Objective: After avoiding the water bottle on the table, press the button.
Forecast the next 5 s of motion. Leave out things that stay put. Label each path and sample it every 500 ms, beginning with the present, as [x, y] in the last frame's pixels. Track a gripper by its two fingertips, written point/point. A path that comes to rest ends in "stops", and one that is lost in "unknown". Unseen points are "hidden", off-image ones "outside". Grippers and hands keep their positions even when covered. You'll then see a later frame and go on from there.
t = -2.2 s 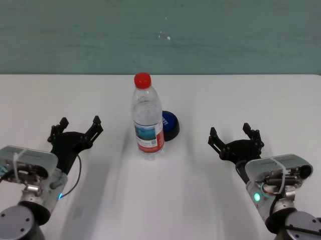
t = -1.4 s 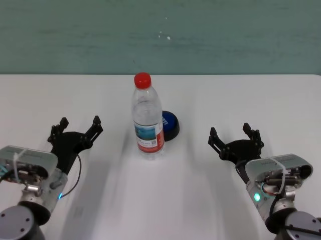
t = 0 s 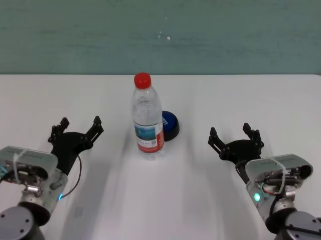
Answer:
robot's left gripper: [58, 115]/[91, 119] [59, 117]/[91, 122] [54, 120]/[87, 125] [49, 122]/[82, 128] [49, 125]/[82, 133] [53, 129]/[85, 137] [58, 131]/[91, 141] [66, 132]/[98, 142] [73, 133]/[105, 144] [78, 133]/[110, 144] [84, 132]/[116, 144]

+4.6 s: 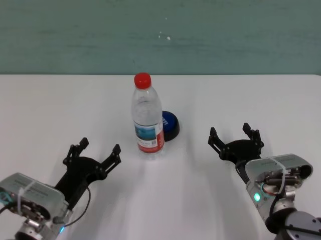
robot's left gripper: [80, 133]/[111, 144] [85, 132]/[117, 143] [89, 130]/[121, 141] [92, 129]/[124, 140] [93, 128]/[125, 139] [93, 128]/[125, 138] [91, 127]/[122, 137] [81, 127]/[113, 137] [71, 127]/[103, 136] [65, 123]/[97, 131] [63, 116]/[95, 123]

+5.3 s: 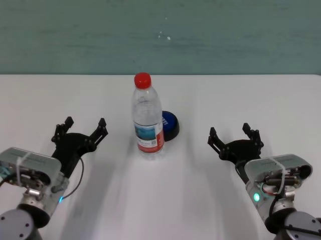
robot's left gripper: [64, 113]/[96, 120] [67, 108]/[100, 116] [71, 101]/[103, 109] [73, 94]/[104, 103] [75, 88]/[106, 97] [79, 83]/[110, 92] [84, 81]/[114, 91] [86, 81]/[116, 91] [85, 82]/[115, 91] [78, 83]/[108, 91] [65, 88]/[96, 95]

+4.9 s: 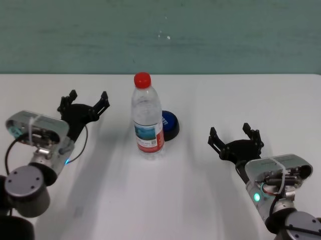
robot's left gripper: [68, 87]/[99, 94] [56, 94]/[87, 101] [47, 100]/[79, 107] [43, 108]/[76, 114] [43, 116]/[77, 123] [46, 122]/[80, 130] [50, 128]/[84, 136] stops
robot's right gripper: [211, 124]/[243, 120] [211, 124]/[243, 120] [211, 124]/[243, 120] [211, 124]/[243, 120] [211, 124]/[243, 120] [211, 124]/[243, 120] [211, 124]/[243, 120] [212, 123]/[243, 119] [212, 116]/[243, 111] [209, 106]/[238, 99] [198, 99]/[226, 91]

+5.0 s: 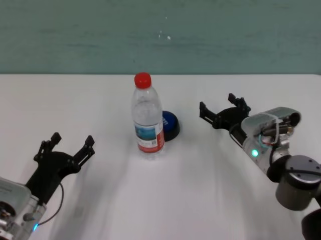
robot's right gripper: [198, 99]/[226, 91] [185, 96]/[211, 87] [175, 94]/[200, 85] [168, 96]/[192, 86] [165, 102]/[188, 93] [165, 106]/[188, 97] [167, 103]/[190, 94] [170, 98]/[194, 89] [173, 95]/[197, 87] [176, 92]/[202, 84] [177, 90]/[203, 82]

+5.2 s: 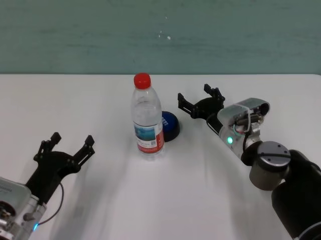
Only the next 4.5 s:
robot's right gripper: [177, 90]/[203, 82] [177, 90]/[203, 81] [178, 92]/[204, 84] [180, 94]/[206, 86] [184, 97]/[211, 89] [186, 100]/[215, 91] [186, 105]/[216, 96] [180, 113]/[210, 104] [170, 120]/[200, 111] [165, 123]/[195, 114]

